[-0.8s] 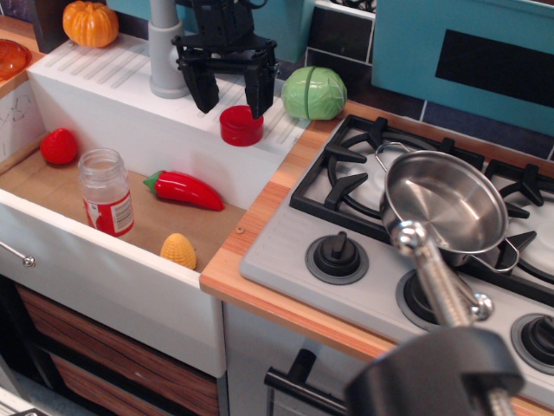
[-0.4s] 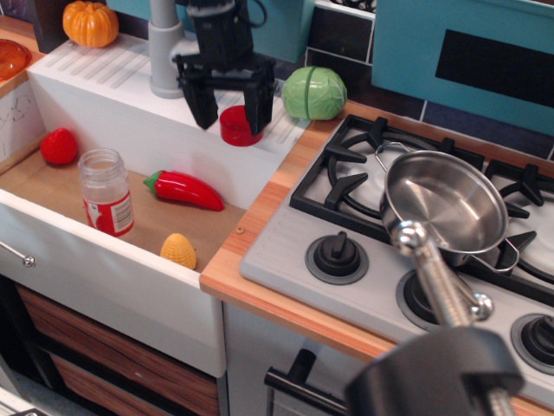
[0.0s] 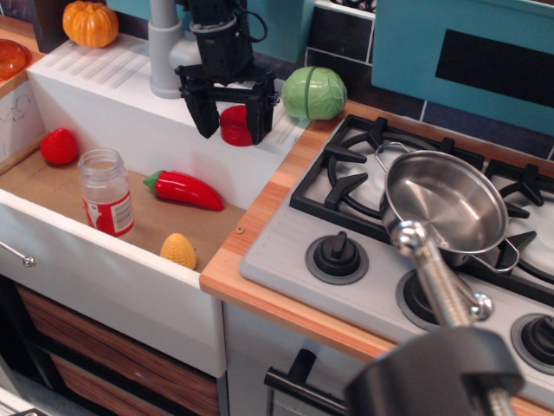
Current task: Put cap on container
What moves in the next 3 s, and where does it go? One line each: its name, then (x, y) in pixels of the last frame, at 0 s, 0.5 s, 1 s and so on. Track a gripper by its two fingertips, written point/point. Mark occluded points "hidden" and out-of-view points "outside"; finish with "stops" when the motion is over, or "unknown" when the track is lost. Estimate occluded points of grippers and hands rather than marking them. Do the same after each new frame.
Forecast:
red cap: (241, 126) (243, 125) (238, 128) (224, 134) (199, 137) (159, 132) (119, 127)
black robot gripper: (209, 135)/(257, 142) (215, 132)/(263, 138) (213, 132)/(260, 137) (202, 136)/(245, 142) (179, 136)/(220, 144) (140, 129)/(178, 141) (100, 121)/(136, 139)

